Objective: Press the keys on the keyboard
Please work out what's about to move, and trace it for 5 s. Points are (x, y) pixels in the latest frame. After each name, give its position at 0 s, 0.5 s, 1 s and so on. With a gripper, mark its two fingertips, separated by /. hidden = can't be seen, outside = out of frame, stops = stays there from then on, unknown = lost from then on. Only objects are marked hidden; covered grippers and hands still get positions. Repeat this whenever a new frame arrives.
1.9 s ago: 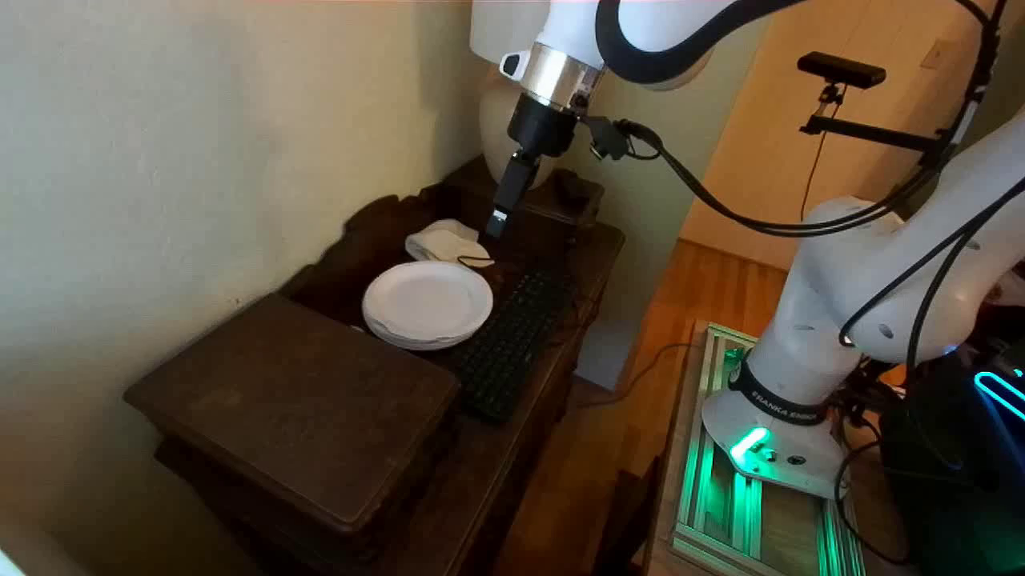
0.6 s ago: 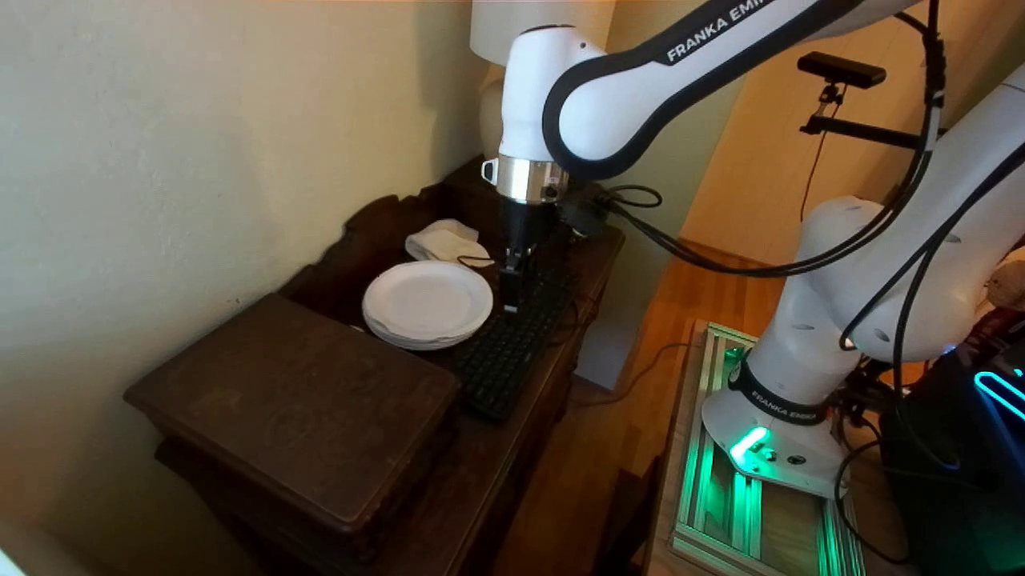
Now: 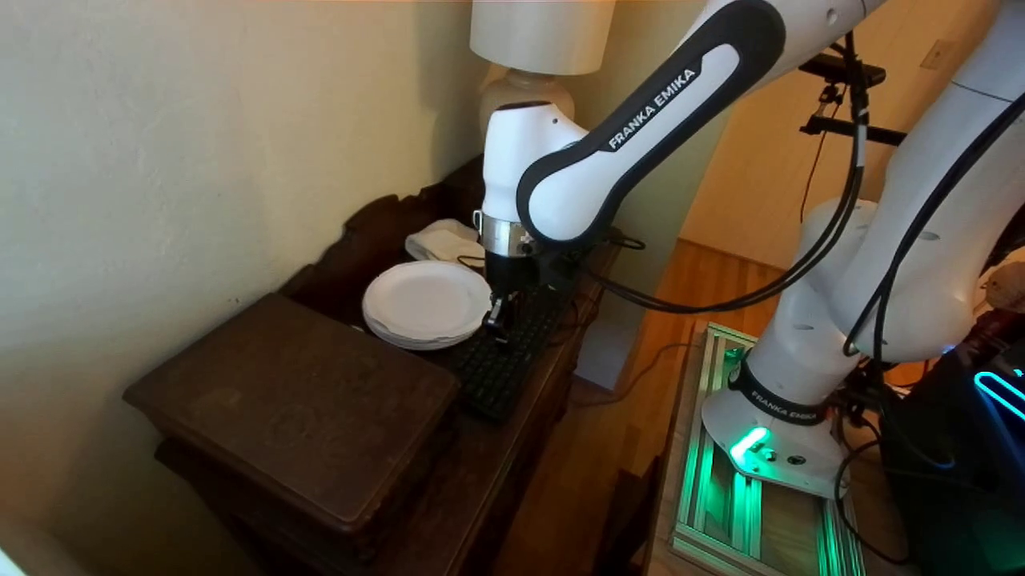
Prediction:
gripper: (505, 349)/(504, 350) (504, 355)/(503, 356) (501, 373)/(501, 373) (492, 390)/(492, 390) (488, 392)/(487, 392) (484, 392)/(484, 392) (481, 393)/(481, 393) (481, 374)/(480, 375) (513, 351)/(513, 351) (521, 332)/(521, 332) (517, 334)/(517, 334)

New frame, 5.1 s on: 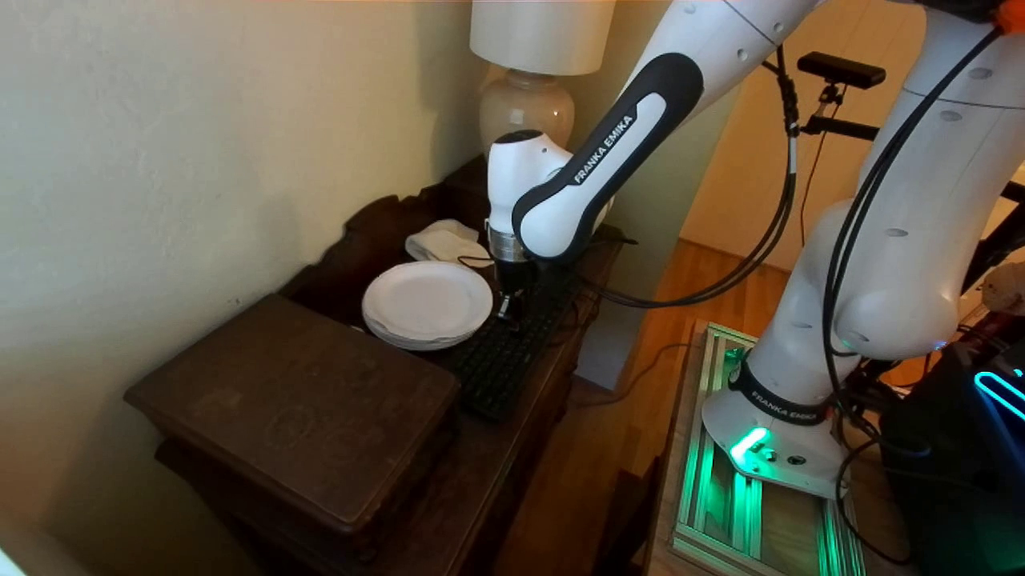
gripper: (516, 335)/(516, 335) (518, 343)/(518, 344) (517, 348)/(517, 348) (514, 348)/(514, 349) (493, 360)/(493, 360) (488, 373)/(488, 374) (493, 377)/(493, 378) stops

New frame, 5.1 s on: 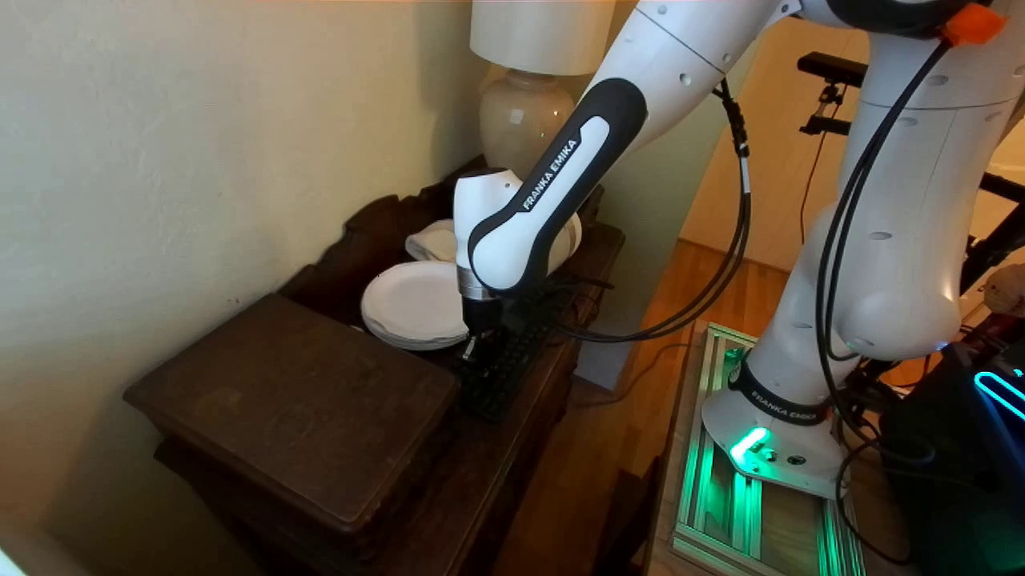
gripper: (488, 382)/(487, 383) (488, 382)/(487, 383) (488, 382)/(487, 383) (488, 382)/(487, 383) (488, 382)/(487, 383) (488, 382)/(487, 383) (485, 374)/(485, 374) (513, 331)/(513, 331) (554, 297)/(554, 297) stops

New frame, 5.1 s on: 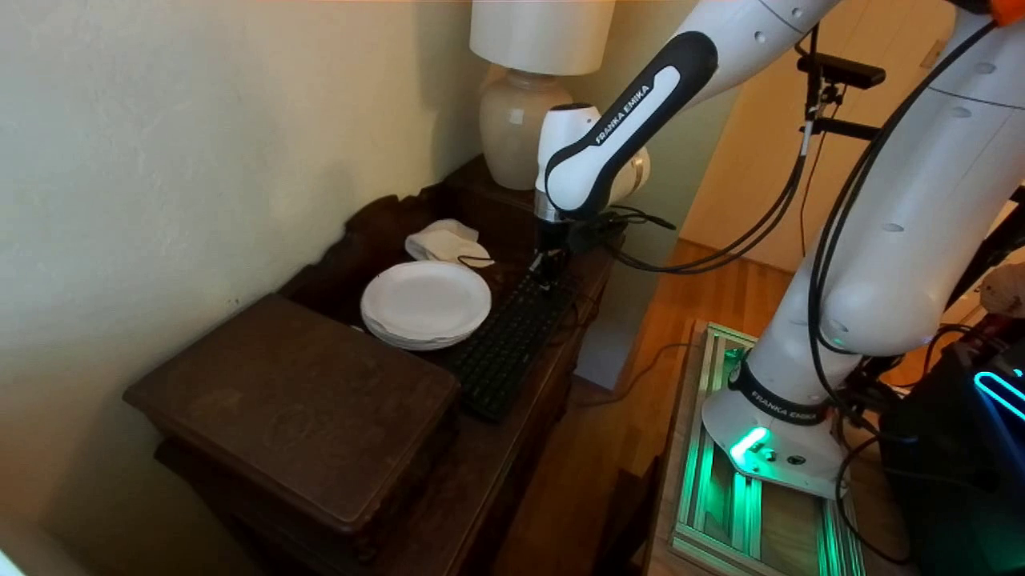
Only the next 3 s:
gripper: (548, 296)/(547, 296) (540, 299)/(540, 299) (536, 303)/(536, 303) (535, 303)/(535, 303) (527, 281)/(525, 282) (524, 226)/(506, 236) (546, 195)/(524, 220)

